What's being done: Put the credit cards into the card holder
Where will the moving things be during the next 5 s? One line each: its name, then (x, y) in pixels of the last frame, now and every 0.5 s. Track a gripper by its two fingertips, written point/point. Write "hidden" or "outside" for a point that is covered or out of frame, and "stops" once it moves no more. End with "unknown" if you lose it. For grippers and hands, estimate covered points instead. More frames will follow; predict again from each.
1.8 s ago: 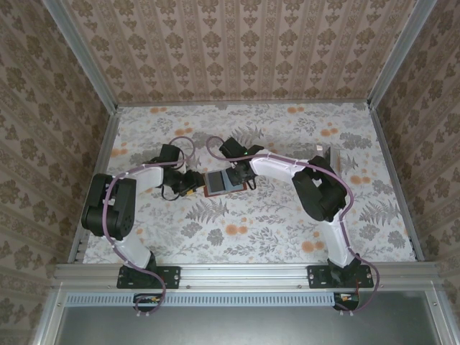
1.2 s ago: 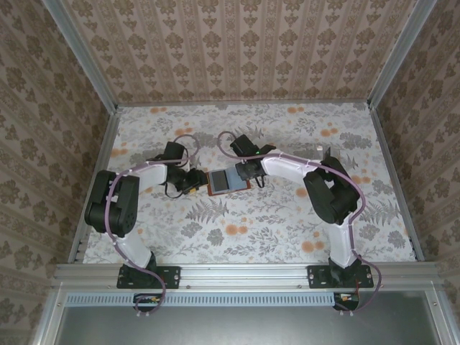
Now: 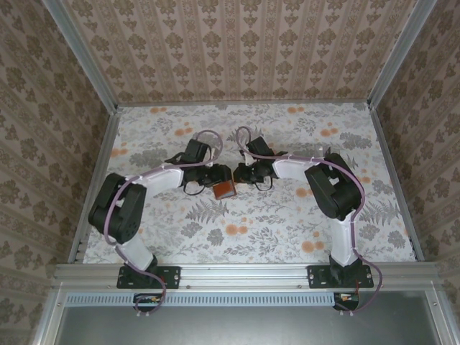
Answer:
robot's left gripper: (222, 180)/(231, 178) (221, 181)/(229, 178) (214, 182)/(221, 179) (205, 181)/(209, 179) (208, 183)/(213, 182) stops

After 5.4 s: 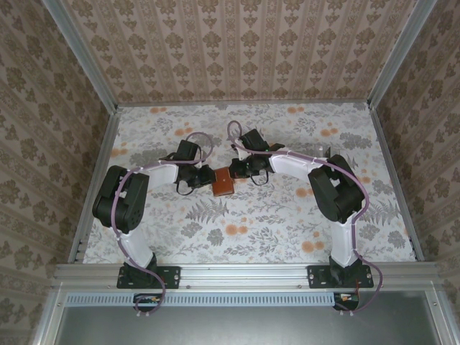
robot's left gripper: (211, 182)/(214, 181) (211, 182)/(214, 181) (211, 182)/(214, 181) (211, 182)/(214, 181) (212, 182)/(215, 181) (214, 182)/(216, 181) (214, 181)/(216, 180) (190, 161)/(197, 159) (152, 175)/(178, 177) (143, 170)/(169, 172) (139, 167)/(163, 167)
robot's right gripper: (230, 175)/(231, 175) (226, 179)/(226, 179) (225, 178)/(225, 178) (223, 178)/(223, 178) (224, 179)/(224, 179) (225, 182)/(225, 182) (225, 184)/(226, 183) (225, 173)/(244, 159) (294, 166)/(323, 160) (310, 175)/(337, 173) (310, 162)/(335, 163)

